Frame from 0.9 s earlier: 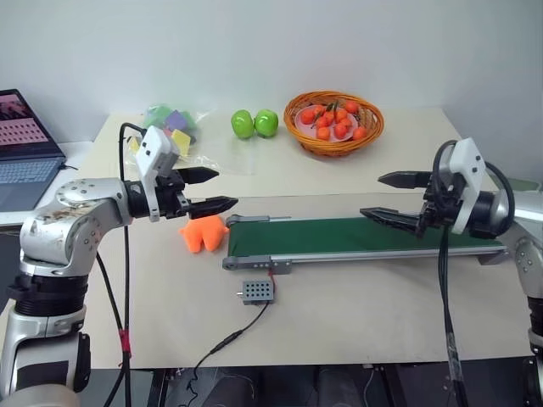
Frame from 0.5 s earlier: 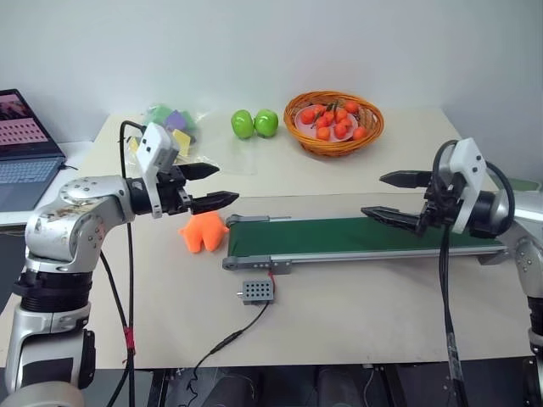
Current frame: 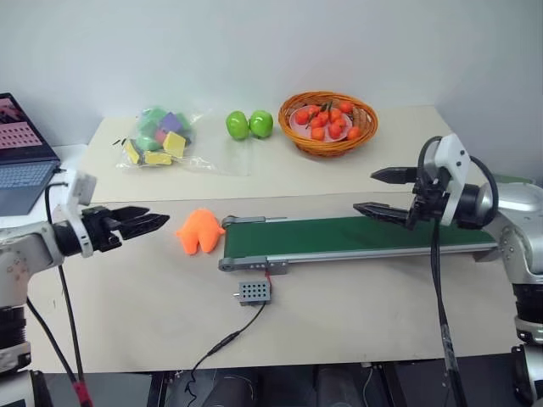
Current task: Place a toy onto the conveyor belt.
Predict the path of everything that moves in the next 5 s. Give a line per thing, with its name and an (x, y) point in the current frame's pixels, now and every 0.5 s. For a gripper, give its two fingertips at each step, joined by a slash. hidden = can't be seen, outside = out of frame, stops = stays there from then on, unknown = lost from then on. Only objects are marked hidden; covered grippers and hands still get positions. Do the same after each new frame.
orange plush fish toy: (200, 231) (198, 231) (196, 232) (201, 228) (201, 227) (151, 164) (162, 131) (209, 176) (256, 220) (302, 235) (351, 232)
left gripper: (150, 209)/(171, 217) (160, 221)/(171, 237) (169, 232)/(171, 256) (196, 221)/(192, 246) (202, 225)/(197, 237) (157, 168)/(155, 176) (165, 137)/(164, 148) (208, 171)/(203, 185) (250, 206)/(243, 222) (265, 210)/(259, 238) (255, 192)/(258, 223)
right gripper: (370, 176)/(352, 205) (361, 171)/(346, 203) (352, 166)/(340, 201) (359, 166)/(344, 201) (361, 166)/(345, 201) (356, 166)/(341, 200) (355, 165)/(340, 200) (362, 164)/(346, 198) (370, 162)/(352, 196) (375, 164)/(356, 198) (380, 169)/(361, 202)

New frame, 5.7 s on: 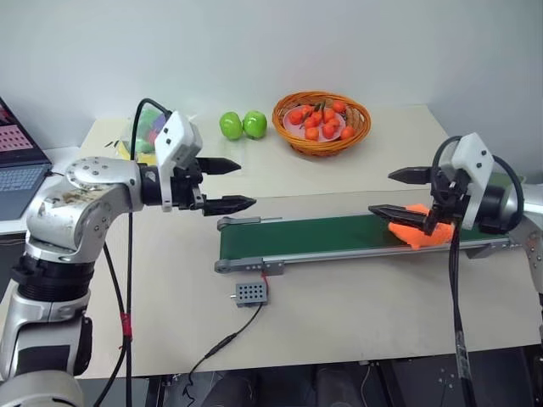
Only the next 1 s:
orange plush fish toy: (421, 226) (471, 224) hidden
left gripper: (242, 167)/(257, 201) (249, 159)/(265, 191) (258, 148)/(274, 180)

